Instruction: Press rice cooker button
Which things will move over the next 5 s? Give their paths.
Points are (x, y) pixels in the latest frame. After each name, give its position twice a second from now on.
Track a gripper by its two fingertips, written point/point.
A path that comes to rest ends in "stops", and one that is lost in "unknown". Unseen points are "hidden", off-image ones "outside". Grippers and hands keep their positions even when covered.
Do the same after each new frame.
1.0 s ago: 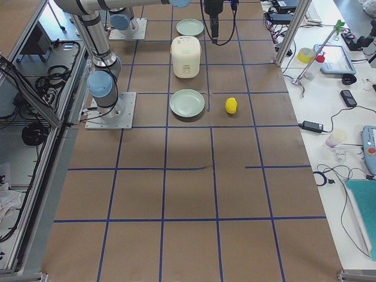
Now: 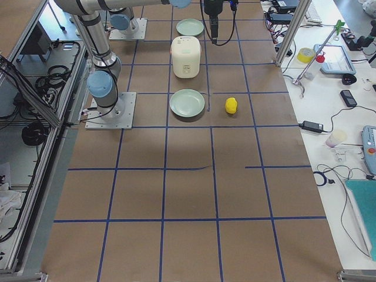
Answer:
cream rice cooker lid: (186, 46) (186, 46) (186, 46) (186, 46) (186, 46) (186, 46) (186, 46) (186, 46) (186, 46) (186, 45) (186, 34)
black robot gripper: (214, 43)/(214, 42) (213, 43)/(213, 42) (212, 43)/(212, 42) (205, 41)/(205, 40) (195, 41)/(195, 39) (187, 45)/(187, 44) (183, 48)/(183, 47) (184, 50)/(184, 48) (185, 51)/(185, 50) (191, 51)/(191, 50) (202, 49)/(202, 48)

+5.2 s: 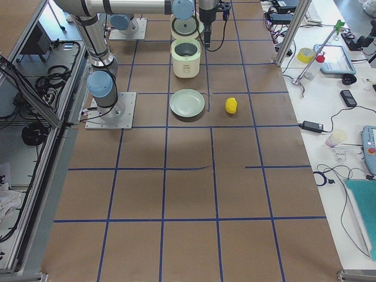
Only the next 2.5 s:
black robot gripper: (207, 48)/(207, 46) (211, 49)/(211, 48) (215, 50)/(215, 49) (214, 49)/(214, 48) stops

